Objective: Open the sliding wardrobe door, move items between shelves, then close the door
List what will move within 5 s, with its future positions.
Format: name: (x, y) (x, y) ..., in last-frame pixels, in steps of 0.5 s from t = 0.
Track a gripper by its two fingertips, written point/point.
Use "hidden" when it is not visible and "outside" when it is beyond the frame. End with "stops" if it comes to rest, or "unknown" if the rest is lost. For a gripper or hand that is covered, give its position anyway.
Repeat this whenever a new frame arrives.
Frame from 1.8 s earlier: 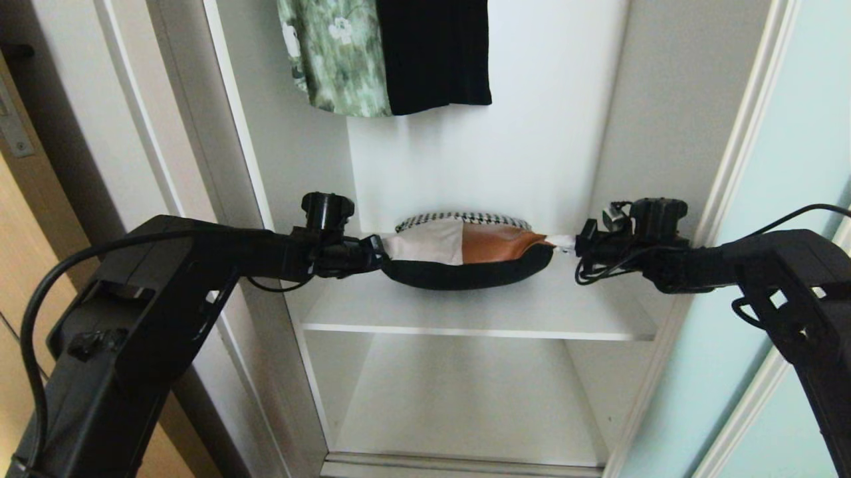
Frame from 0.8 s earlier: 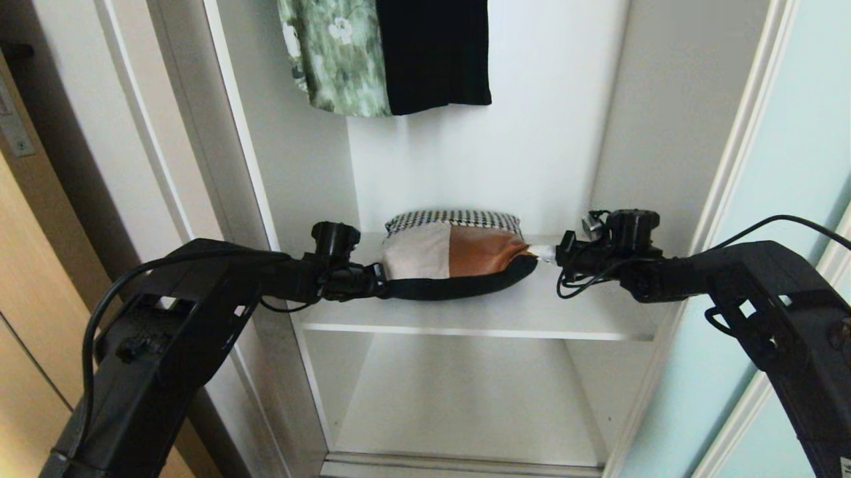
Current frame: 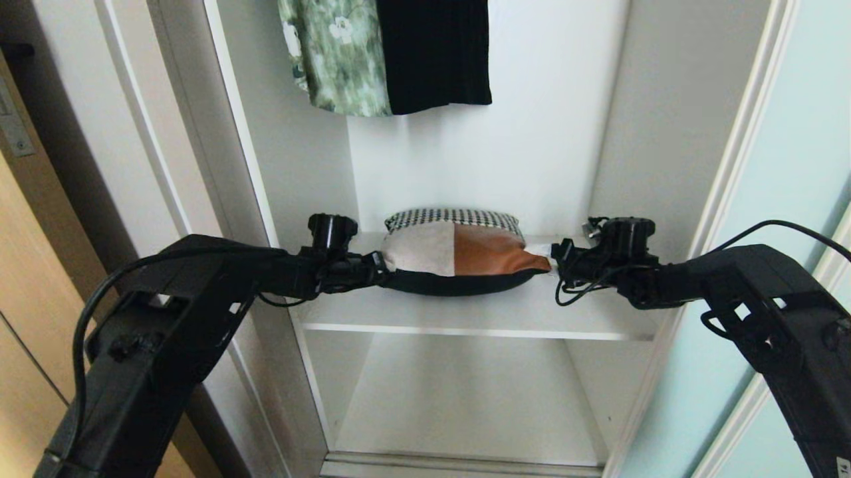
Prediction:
robot's left gripper: (369, 272)/(389, 264) (356, 258)/(388, 244) (341, 249)/(366, 237) (282, 256)/(283, 256) (107, 340)/(109, 340) outside outside outside stops
robot's right gripper: (533, 241)/(540, 259) (535, 244)/(547, 269) (551, 249)/(563, 273) (600, 270)/(600, 271) (672, 321)/(673, 322) (806, 404)/(806, 404) outside outside outside outside outside

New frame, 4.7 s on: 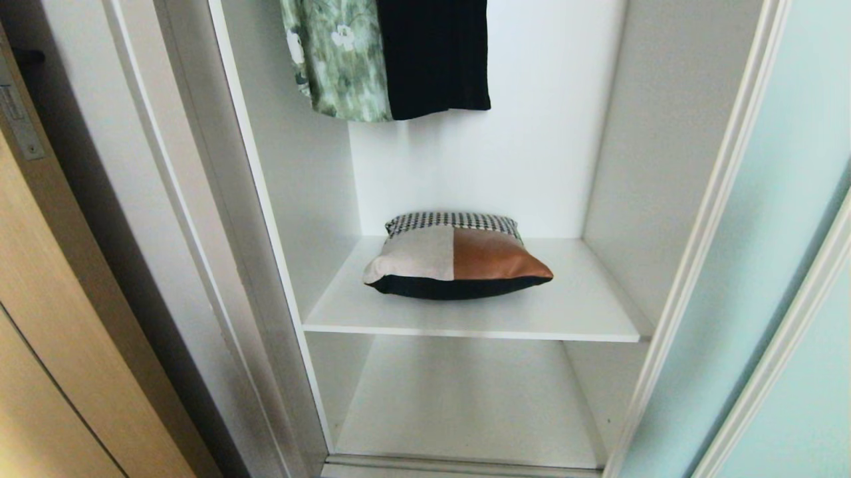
light blue sliding wardrobe door: (795, 382) (795, 382) (795, 382) (795, 382) (795, 382) (795, 382) (795, 382) (795, 382) (795, 382) (794, 377) (785, 341)
robot's right gripper: outside outside outside outside outside outside outside outside outside outside (842, 165)/(842, 166)

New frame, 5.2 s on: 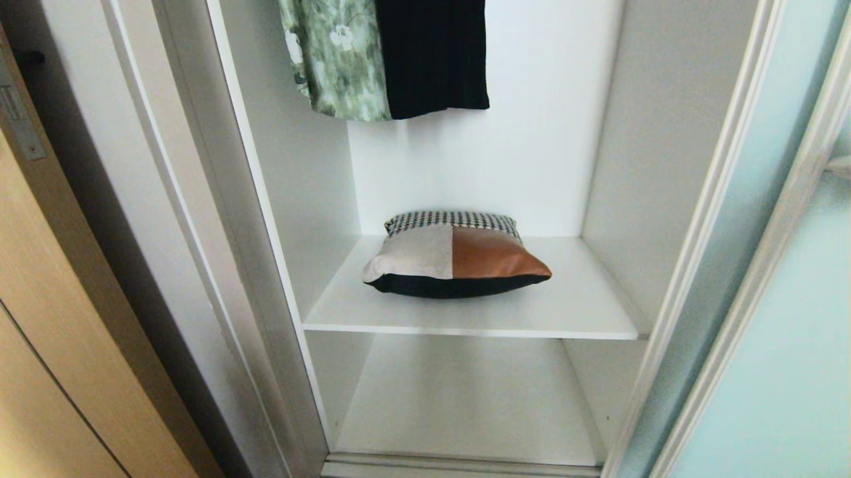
light blue sliding wardrobe door: (779, 319) (741, 261) (683, 247) (625, 235) (566, 223) (519, 217) (519, 218) (515, 218) (505, 216) stops
robot's right gripper: (808, 165)/(808, 166) (689, 182)/(690, 183) (712, 191)/(713, 192) (810, 163)/(811, 164) outside outside (809, 158)/(810, 159) (777, 154)/(777, 155) (780, 150)/(781, 151) stops

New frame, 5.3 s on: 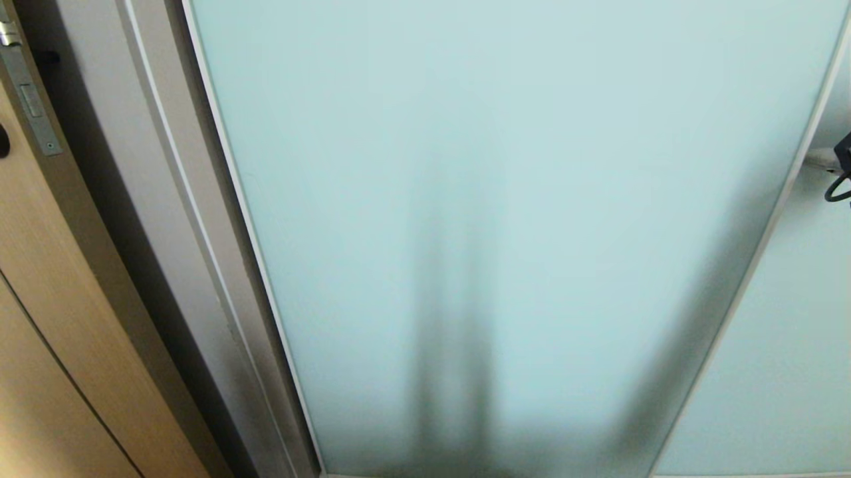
robot's right gripper: (797, 151)/(798, 152) (808, 153)/(809, 154) (813, 154)/(813, 155) outside outside outside outside outside stops

